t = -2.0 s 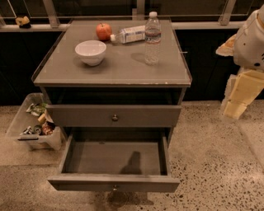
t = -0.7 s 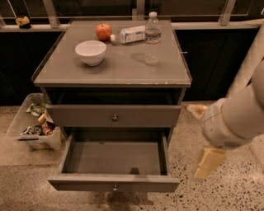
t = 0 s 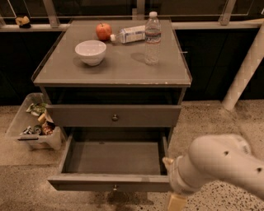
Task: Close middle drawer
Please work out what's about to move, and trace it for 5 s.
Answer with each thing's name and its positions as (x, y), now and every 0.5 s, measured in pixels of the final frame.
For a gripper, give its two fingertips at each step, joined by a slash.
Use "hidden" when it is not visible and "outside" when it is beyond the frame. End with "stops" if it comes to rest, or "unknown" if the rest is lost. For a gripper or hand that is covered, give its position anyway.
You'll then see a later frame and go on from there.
gray wooden drawer with metal knob: (115, 161) (115, 161) (115, 161) (115, 161) (115, 161) (115, 161) (115, 161) (115, 161) (115, 159) (116, 152) (116, 144)
robot gripper: (163, 159)/(170, 209) (166, 192)/(172, 209) (168, 209)/(172, 209) (166, 209)/(171, 209) (161, 209)/(168, 209) (159, 201)/(166, 209) (158, 199)/(165, 209) (148, 189)/(161, 209) (142, 184)/(155, 209) (139, 170)/(146, 207) (134, 155)/(135, 195)

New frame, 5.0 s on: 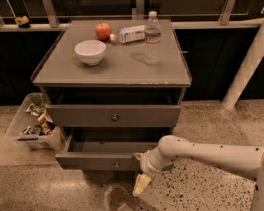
gray wooden drawer with metal knob: (116, 144) (116, 143) (116, 143) (116, 143) (116, 143) (117, 139) (117, 135) (117, 135) (117, 133) (118, 132) (118, 129)
robot gripper: (134, 155)/(135, 195) (135, 156)/(136, 196) (138, 161)/(139, 202) (137, 161)/(138, 201) (136, 160)/(136, 197) (135, 154)/(132, 190) (134, 148)/(128, 183) (134, 147)/(128, 181) (134, 145)/(127, 178) (134, 142)/(125, 173) (133, 140)/(123, 166)

